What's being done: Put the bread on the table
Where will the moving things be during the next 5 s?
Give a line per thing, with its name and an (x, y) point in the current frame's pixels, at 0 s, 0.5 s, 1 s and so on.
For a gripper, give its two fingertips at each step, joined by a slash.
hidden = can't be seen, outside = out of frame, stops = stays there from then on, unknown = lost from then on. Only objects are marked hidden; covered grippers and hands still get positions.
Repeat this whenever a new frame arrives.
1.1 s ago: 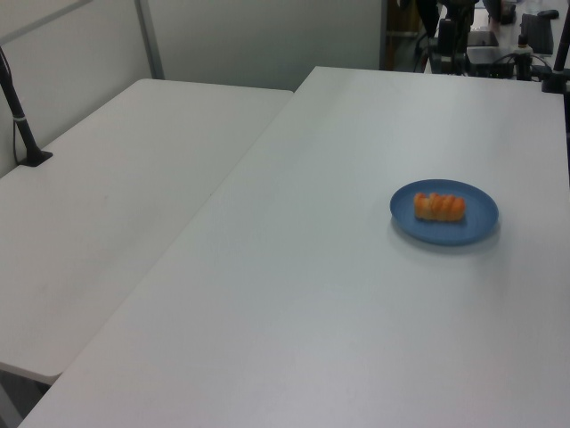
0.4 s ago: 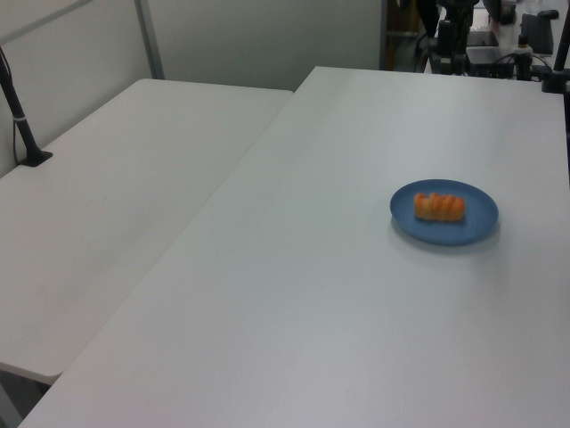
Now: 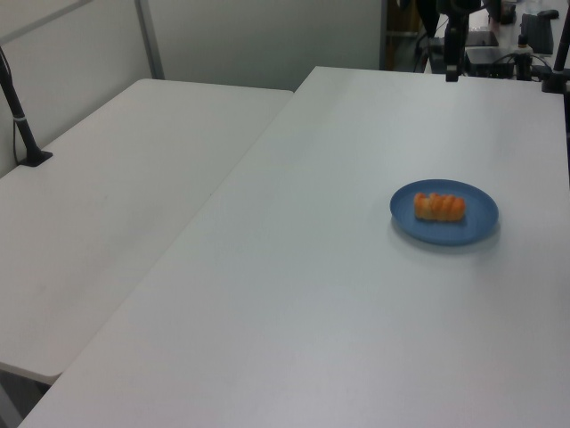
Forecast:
golden bread roll: (439, 207) (439, 207) (439, 207) (439, 207) (439, 207) (439, 207) (438, 206) (442, 189) (450, 144) (445, 105) (424, 97)
gripper: (457, 62)/(451, 82) (446, 120)/(440, 141) (446, 162)/(440, 184) (444, 187)/(438, 209) (441, 197)/(436, 218) (439, 206)/(436, 216) (439, 205)/(436, 215) (442, 190)/(439, 200) (451, 144)/(448, 154) (448, 98)/(444, 107) (429, 93)/(425, 102)

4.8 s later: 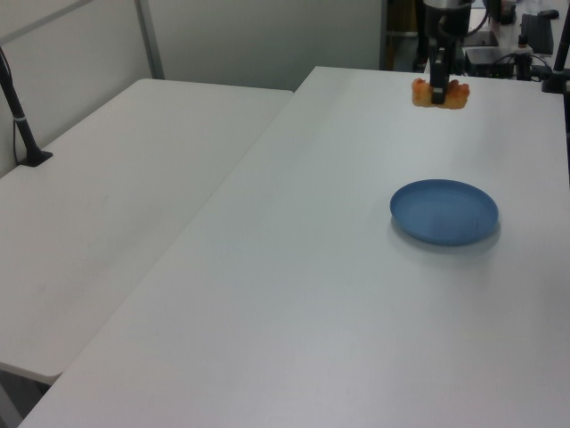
golden bread roll: (440, 94) (396, 103) (357, 122) (331, 152) (317, 174) (315, 181) (312, 187) stops
gripper: (441, 94)/(437, 103) (403, 97)/(398, 105) (357, 123)/(352, 132) (331, 154)/(324, 162) (319, 174)/(313, 182) (317, 181)/(310, 190) (322, 174)/(308, 192) (322, 172)/(307, 191) (318, 163)/(303, 182) (348, 125)/(333, 144) (415, 91)/(403, 112)

